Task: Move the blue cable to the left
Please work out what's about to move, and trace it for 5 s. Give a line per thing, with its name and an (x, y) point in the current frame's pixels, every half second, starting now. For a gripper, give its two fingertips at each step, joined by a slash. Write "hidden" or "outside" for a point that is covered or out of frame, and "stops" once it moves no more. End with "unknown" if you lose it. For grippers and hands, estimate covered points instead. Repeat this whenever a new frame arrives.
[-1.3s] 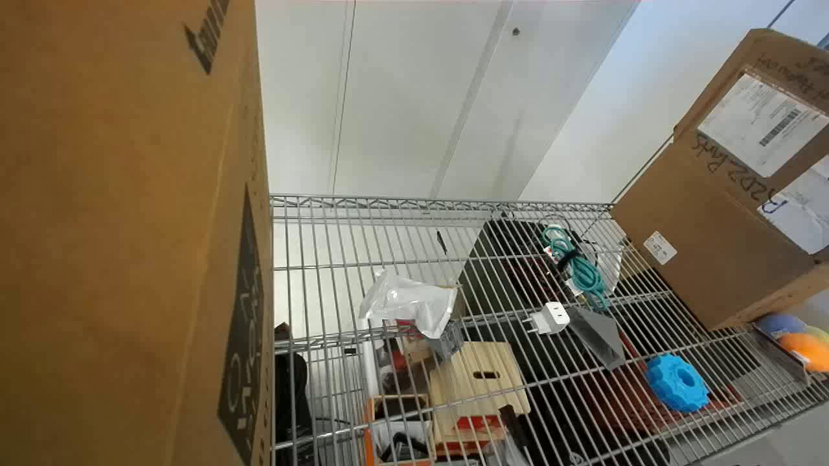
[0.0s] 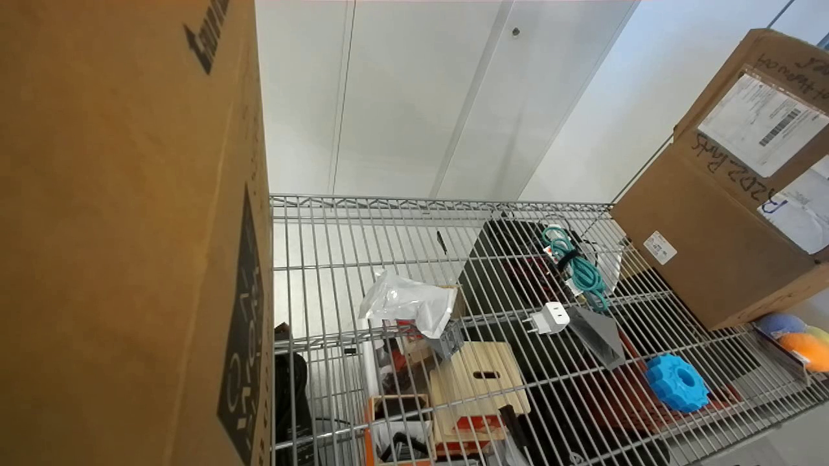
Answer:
gripper: outside outside outside outside/(813, 284) outside/(799, 287) outside/(794, 295) (802, 274)/(759, 284) (713, 259)/(677, 273) (683, 258)/(648, 271) (687, 261)/(651, 274) (660, 265)/(627, 279)

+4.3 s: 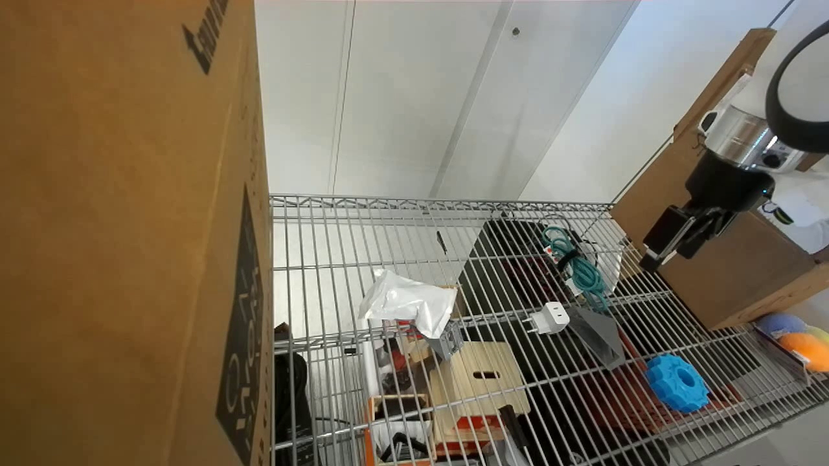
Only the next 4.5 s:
blue coiled cable: (575, 265) (575, 265) (575, 265) (576, 266) (575, 263) (564, 257) (536, 254) (508, 251) (479, 261) (463, 272)
gripper: (683, 256)/(648, 270) (679, 269)/(644, 282) (637, 254)/(606, 268) (597, 258)/(569, 272) (582, 269)/(565, 278) (581, 259)/(573, 264) (572, 246)/(567, 254) (525, 243)/(523, 254) (480, 263)/(483, 276) (466, 267)/(473, 281)

